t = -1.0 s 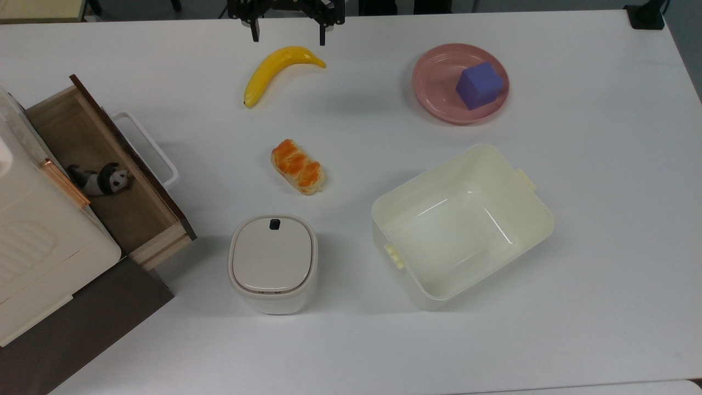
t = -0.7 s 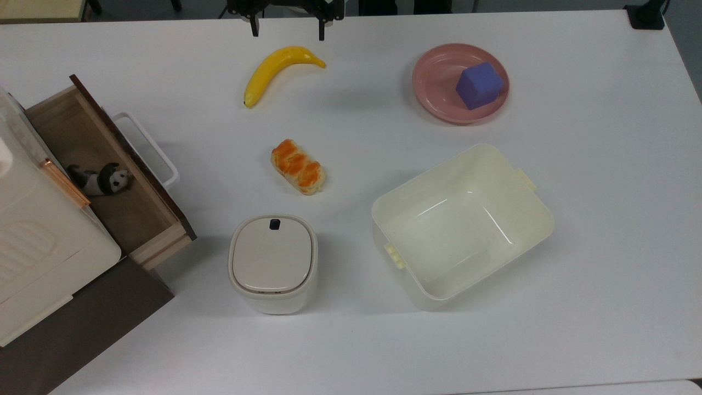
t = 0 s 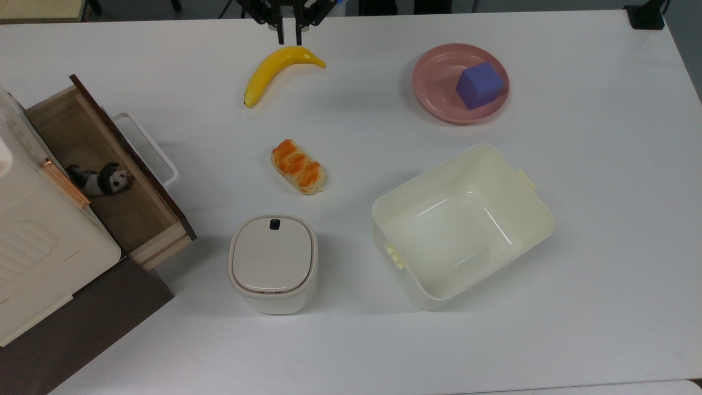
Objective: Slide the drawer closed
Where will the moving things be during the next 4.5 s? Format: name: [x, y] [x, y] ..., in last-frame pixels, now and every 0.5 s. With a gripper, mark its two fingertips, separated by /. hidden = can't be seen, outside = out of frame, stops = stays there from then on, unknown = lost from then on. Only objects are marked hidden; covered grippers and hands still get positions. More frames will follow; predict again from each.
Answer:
wooden drawer with white handle: [103, 178] [103, 178] [103, 178] [102, 178] [85, 189] [50, 210] stops
gripper: [281, 40]/[300, 40] [287, 48]/[287, 48] [231, 109]/[232, 110] [190, 137]/[191, 137] [153, 159]/[153, 159] [106, 175]/[106, 175] [109, 175]/[110, 175] [202, 149]/[203, 149] [264, 98]/[267, 99] [269, 58]/[300, 61]

